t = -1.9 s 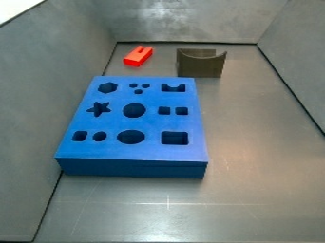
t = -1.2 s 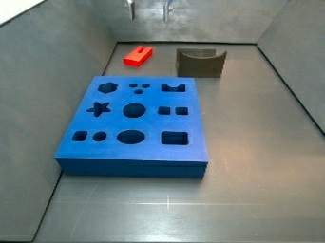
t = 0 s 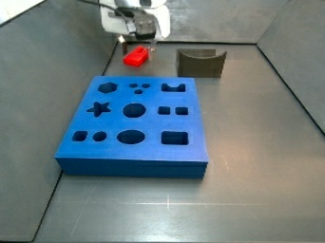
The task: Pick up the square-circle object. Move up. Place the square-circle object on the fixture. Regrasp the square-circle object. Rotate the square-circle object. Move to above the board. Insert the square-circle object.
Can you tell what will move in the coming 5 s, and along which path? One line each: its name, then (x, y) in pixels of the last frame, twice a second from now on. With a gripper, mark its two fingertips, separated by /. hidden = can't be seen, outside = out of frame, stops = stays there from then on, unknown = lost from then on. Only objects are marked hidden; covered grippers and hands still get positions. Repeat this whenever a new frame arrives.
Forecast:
red square-circle peg: (138, 56) (138, 56) (138, 56) (141, 57) (140, 48) (140, 33) (138, 14) (132, 0) (145, 0) (154, 0) (165, 0)
gripper: (150, 61)/(127, 56) (143, 63)/(130, 60) (141, 62)/(131, 60) (144, 63)/(134, 61) (144, 53)/(133, 52) (144, 39)/(133, 37) (143, 19)/(131, 18) outside outside outside outside

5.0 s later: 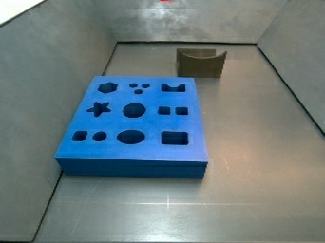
red square-circle peg: (165, 0) (185, 2) (200, 4) (205, 11) (202, 37) (202, 57) stops
gripper: outside (194, 5)/(178, 7) (210, 7)/(194, 8) (215, 11)/(199, 11) (211, 40)/(197, 40) (210, 58)/(196, 58) (218, 58)/(188, 58) (224, 36)/(191, 36) (229, 16)/(194, 14) (234, 2)/outside (232, 3)/outside

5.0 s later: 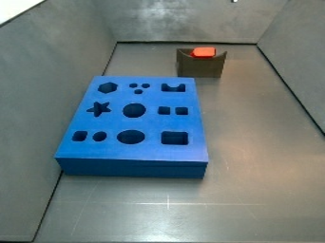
red square-circle peg: (202, 57) (202, 57) (202, 57) (202, 57) (202, 57) (202, 57) (202, 57) (202, 57) (202, 57) (197, 49) (186, 28)
gripper: (232, 3)/outside (230, 2)/outside outside outside outside (223, 1)/outside (217, 26)/(185, 26) (214, 46)/(184, 46) (214, 54)/(185, 54) (204, 52)/(191, 52) (192, 30)/(178, 30)

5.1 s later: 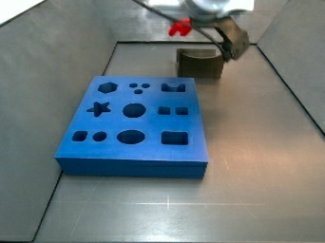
red square-circle peg: (184, 24) (170, 3) hidden hidden (153, 0) (148, 0) (144, 1) (140, 1) stops
gripper: (190, 27)/(176, 26) (176, 1)/(161, 1) outside outside outside outside outside outside outside outside outside

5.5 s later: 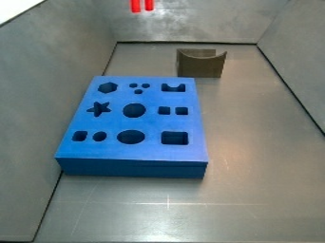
red square-circle peg: (142, 1) (143, 1) (142, 7) (143, 27) (144, 44) (144, 53) stops
gripper: outside outside outside (137, 27)/(152, 27) (138, 44)/(152, 45) (139, 52)/(152, 53) (130, 45)/(162, 45) (128, 25)/(161, 25) (128, 28)/(160, 24) (130, 29)/(157, 22) (135, 31)/(153, 21)

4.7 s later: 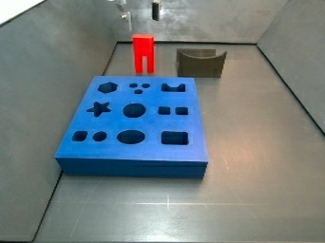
red square-circle peg: (144, 53) (144, 53) (144, 53) (144, 53) (144, 53) (144, 53) (144, 53) (144, 53) (143, 50) (142, 45) (142, 41)
gripper: (132, 30)/(156, 22) (137, 31)/(151, 21) (143, 32)/(146, 20) (149, 31)/(140, 20) (154, 30)/(135, 21) (158, 29)/(131, 23) (161, 27)/(128, 25) (160, 29)/(127, 28) (159, 47)/(128, 46) (151, 55)/(137, 55) (150, 40)/(136, 40)

